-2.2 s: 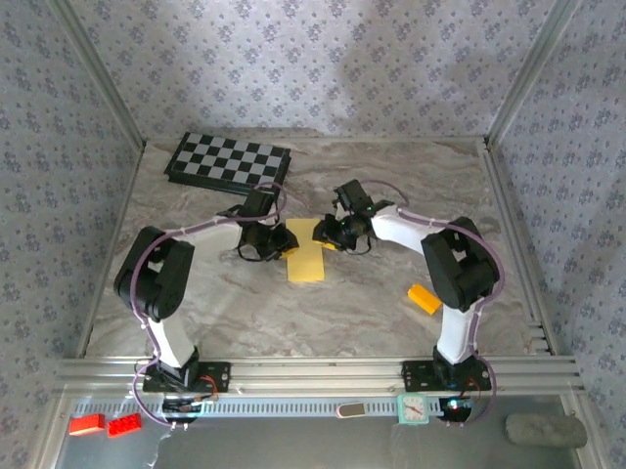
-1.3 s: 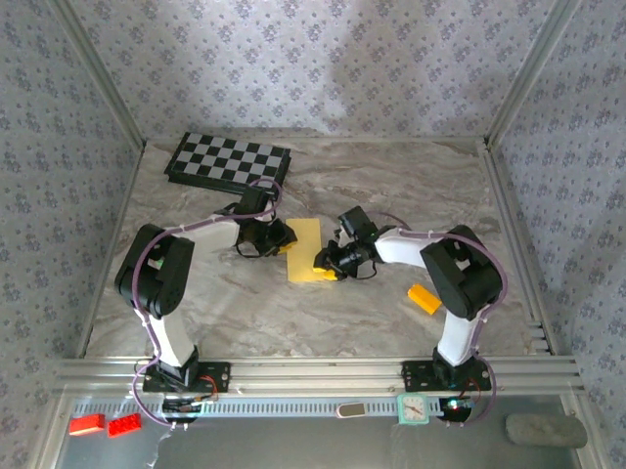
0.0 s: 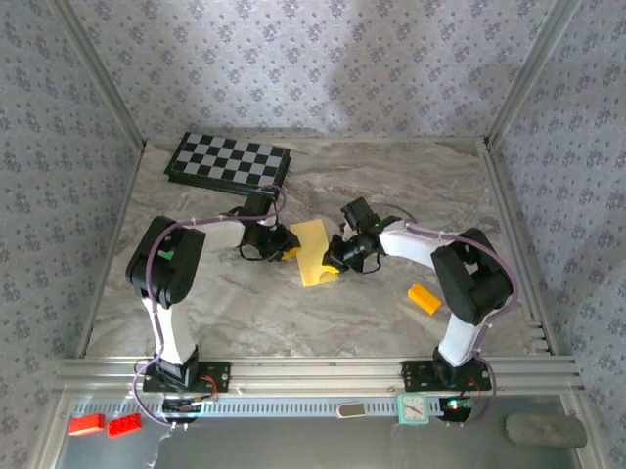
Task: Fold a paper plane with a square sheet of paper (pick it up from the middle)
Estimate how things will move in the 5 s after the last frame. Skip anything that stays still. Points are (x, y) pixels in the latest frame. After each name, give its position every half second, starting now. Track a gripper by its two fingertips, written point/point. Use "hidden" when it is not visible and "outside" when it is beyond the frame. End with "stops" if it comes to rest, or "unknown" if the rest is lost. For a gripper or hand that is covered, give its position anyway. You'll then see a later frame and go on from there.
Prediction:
robot's left gripper: (295, 253)/(299, 249) (297, 249)/(301, 246) (297, 250)/(301, 247) (297, 252)/(298, 251) (298, 251)/(298, 251) (298, 251)/(298, 251) (298, 251)/(298, 251) (298, 251)/(298, 251) (296, 251)/(298, 249) (301, 249)/(303, 247) (302, 269)/(302, 269)
robot's right gripper: (325, 267)/(325, 267) (326, 266)/(326, 266) (326, 266)/(326, 266) (312, 257)/(312, 257) (305, 253)/(305, 253) (306, 255)/(306, 255) (306, 256)/(306, 256) (306, 255)/(307, 256) (319, 265)/(319, 265) (327, 268)/(328, 269) (332, 264)/(341, 266)

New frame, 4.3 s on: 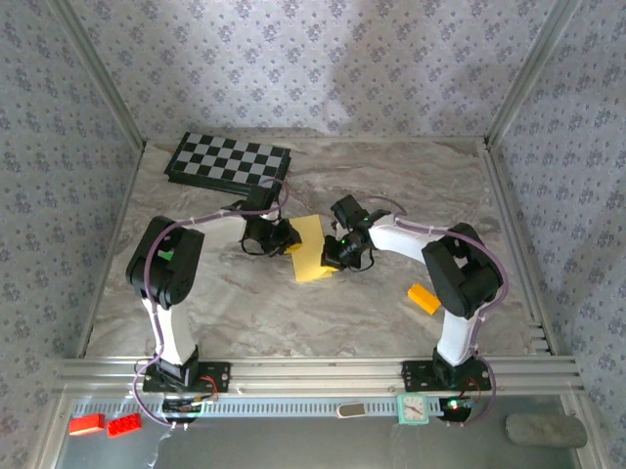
robot's left gripper: (298, 247)/(300, 245) (302, 265)/(303, 265) (305, 271)/(306, 271) (303, 278)/(303, 278) (302, 281)/(303, 281) (298, 292)/(298, 292) (296, 255)/(298, 254) (300, 259)/(302, 257) stops
robot's right gripper: (324, 267)/(325, 267) (329, 268)/(334, 270) (325, 245)/(331, 247) (305, 247)/(309, 249) (307, 251)/(310, 252) (307, 252)/(310, 253) (315, 242)/(324, 246) (327, 261)/(338, 266) (325, 264)/(337, 270) (322, 269)/(335, 275) (319, 267)/(331, 273)

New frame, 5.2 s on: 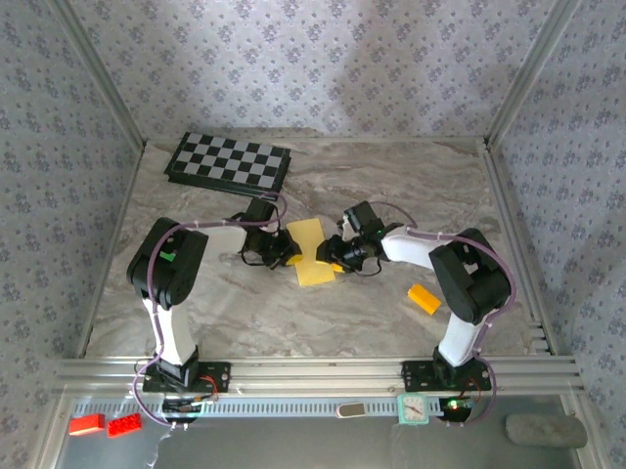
robot's right gripper: (317, 260)/(329, 266) (318, 260)/(326, 265) (328, 265)/(329, 265) (333, 269)/(333, 269) (319, 256)/(319, 256) (314, 260)/(314, 260) stops

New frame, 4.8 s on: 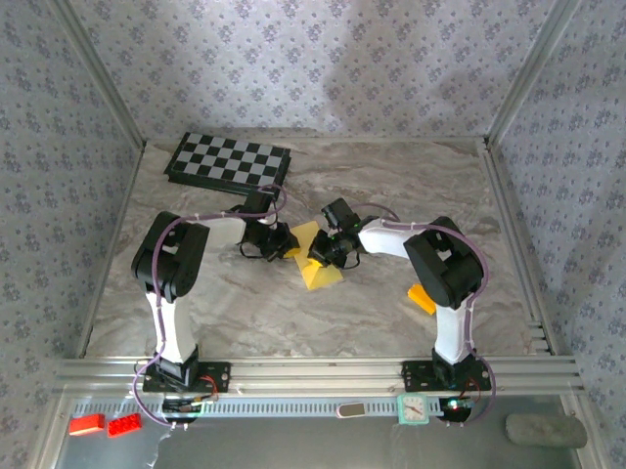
robot's left gripper: (298, 252)/(299, 251) (298, 252)/(299, 251) (296, 252)/(299, 249) (283, 250)/(287, 246) (297, 257)/(298, 256) (303, 260)/(303, 260) (301, 263)/(301, 263) (301, 263)/(301, 263) (301, 263)/(301, 263) (300, 262)/(300, 262) (296, 260)/(299, 258)

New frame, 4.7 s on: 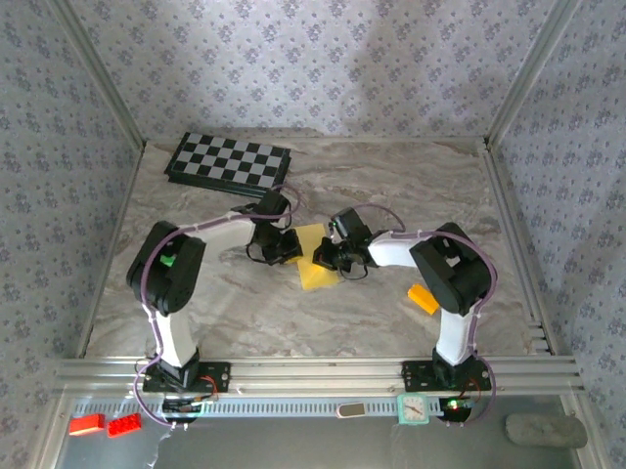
robot's left gripper: (297, 259)/(299, 258) (304, 269)/(305, 268) (310, 275)/(310, 275) (308, 279)/(308, 279) (300, 287)/(300, 287) (298, 276)/(298, 276) (300, 279)/(300, 279) (300, 280)/(300, 280) (299, 281)/(299, 281) (300, 280)/(300, 280) (306, 260)/(309, 258)
robot's right gripper: (315, 262)/(315, 262) (315, 261)/(315, 262) (315, 262)/(315, 262) (315, 261)/(315, 262) (314, 261)/(314, 262) (314, 261)/(314, 261) (314, 260)/(314, 261) (310, 265)/(311, 265) (313, 266)/(314, 266) (332, 247)/(333, 247) (327, 245)/(334, 249)

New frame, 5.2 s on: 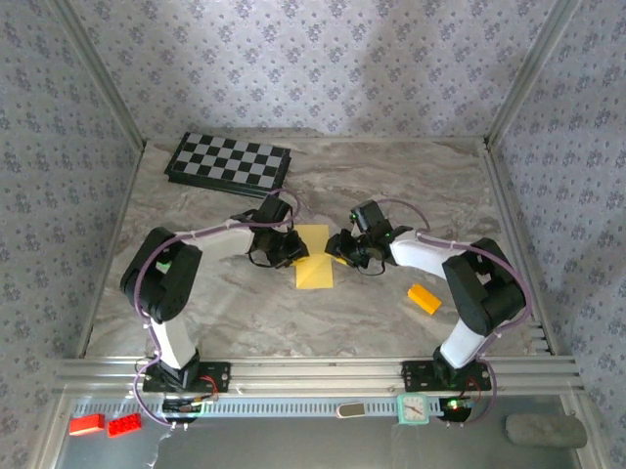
yellow sheet of paper: (313, 256) (312, 256) (312, 256) (312, 255) (311, 255) (309, 230) (296, 196) (293, 188) hidden hidden hidden
robot's left gripper: (303, 260)/(306, 258) (298, 264)/(301, 262) (298, 263)/(301, 261) (298, 263)/(301, 261) (297, 263)/(300, 260) (268, 240)/(282, 223) (280, 219)/(289, 199) (287, 207)/(290, 198) (284, 209)/(284, 209) (269, 219)/(269, 219) (277, 240)/(279, 240)
robot's right gripper: (327, 252)/(336, 257) (318, 257)/(328, 264) (314, 260)/(322, 266) (311, 259)/(316, 263) (312, 260)/(313, 261) (311, 234)/(311, 234) (301, 196)/(301, 196) (299, 190)/(299, 191) (311, 189)/(315, 197) (358, 194)/(374, 208) (381, 201)/(399, 218)

